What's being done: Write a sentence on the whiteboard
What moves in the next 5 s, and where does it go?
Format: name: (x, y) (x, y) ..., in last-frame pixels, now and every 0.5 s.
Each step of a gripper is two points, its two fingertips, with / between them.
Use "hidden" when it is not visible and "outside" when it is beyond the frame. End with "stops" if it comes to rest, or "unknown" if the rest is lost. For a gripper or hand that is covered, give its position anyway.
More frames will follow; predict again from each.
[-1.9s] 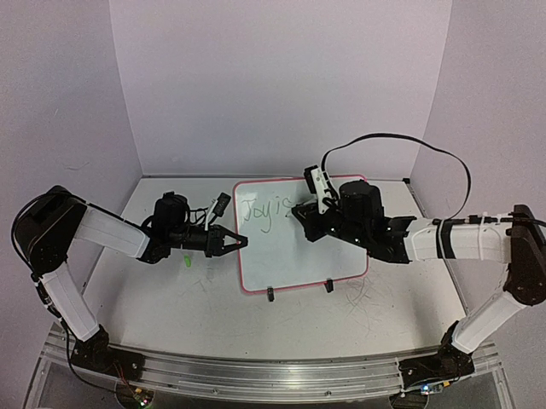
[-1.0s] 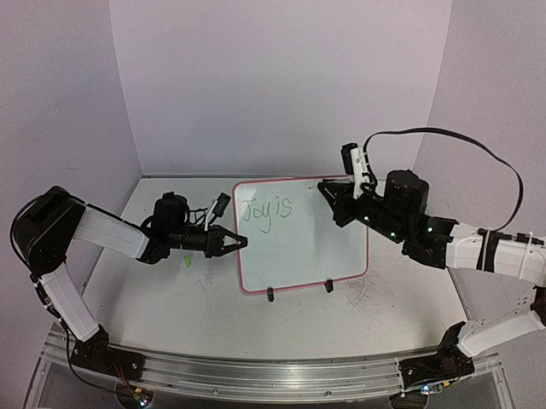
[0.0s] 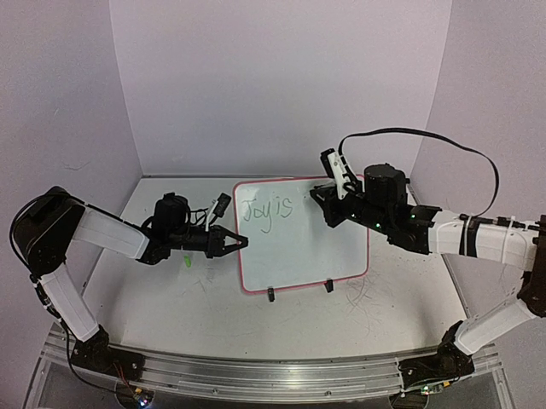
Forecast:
green marker: (322, 192) (323, 192) (320, 194) (321, 194) (322, 194) (322, 195) (320, 197) (318, 199) (316, 203) (317, 203) (322, 197)
right gripper: (314, 189)/(311, 193) (314, 189)/(311, 194) (311, 192)/(308, 196) (313, 191)/(309, 195) (314, 191)/(310, 196) (313, 193)/(310, 197) (311, 195)/(308, 199) (309, 197)/(306, 201) (307, 200)/(304, 205) (308, 201)/(305, 205) (313, 194)/(310, 199)

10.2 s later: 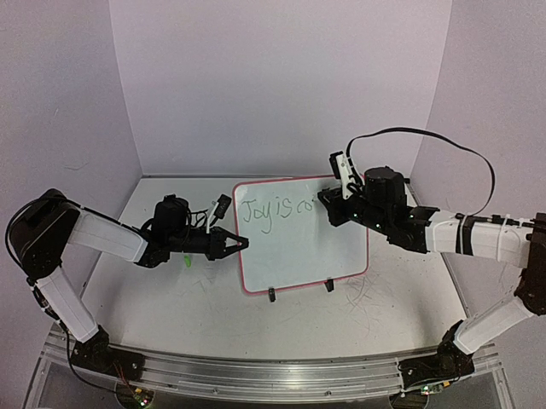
green marker: (329, 195) (329, 202) (329, 204) (329, 201) (330, 197) (334, 197) (335, 201) (338, 194) (338, 189) (338, 187) (338, 194)
right gripper: (321, 192)/(317, 196) (321, 198)/(317, 203) (321, 201)/(317, 205) (321, 198)/(318, 202) (323, 193)/(319, 197) (326, 193)/(323, 197) (327, 197)/(323, 202) (329, 190)/(326, 195) (330, 185)/(327, 189) (330, 183)/(327, 187) (329, 191)/(326, 195)

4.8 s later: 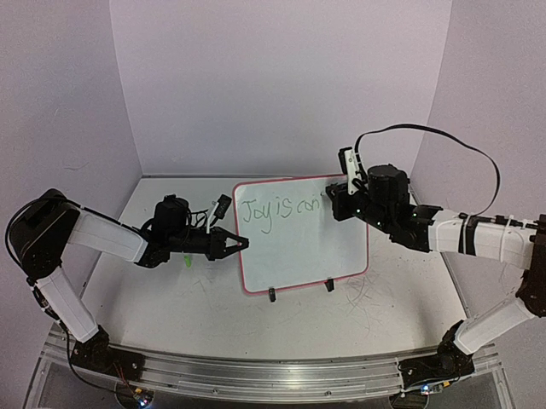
green marker: (338, 190) (338, 198) (339, 200) (337, 196) (336, 193) (338, 192) (357, 178) (362, 182) (355, 191) (342, 201) (340, 201)
right gripper: (329, 186)/(326, 190) (330, 196)/(326, 200) (331, 198)/(328, 202) (328, 192)/(325, 197) (327, 190)/(323, 194) (330, 188)/(326, 192) (348, 173)/(344, 177) (353, 178)/(349, 182) (346, 187)/(342, 192) (333, 198)/(330, 202) (332, 198)/(329, 203)

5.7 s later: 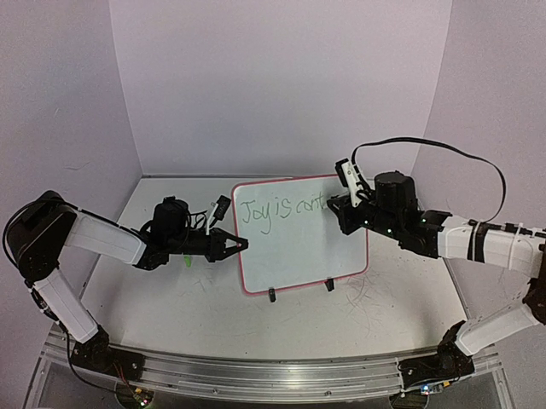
right gripper: (330, 199)/(327, 204) (326, 201)/(322, 205) (327, 200)/(324, 204) (329, 199)/(326, 203) (330, 197)/(326, 201) (331, 197)/(327, 201) (331, 197)/(328, 201) (334, 197)/(330, 201) (338, 197)/(335, 201) stops

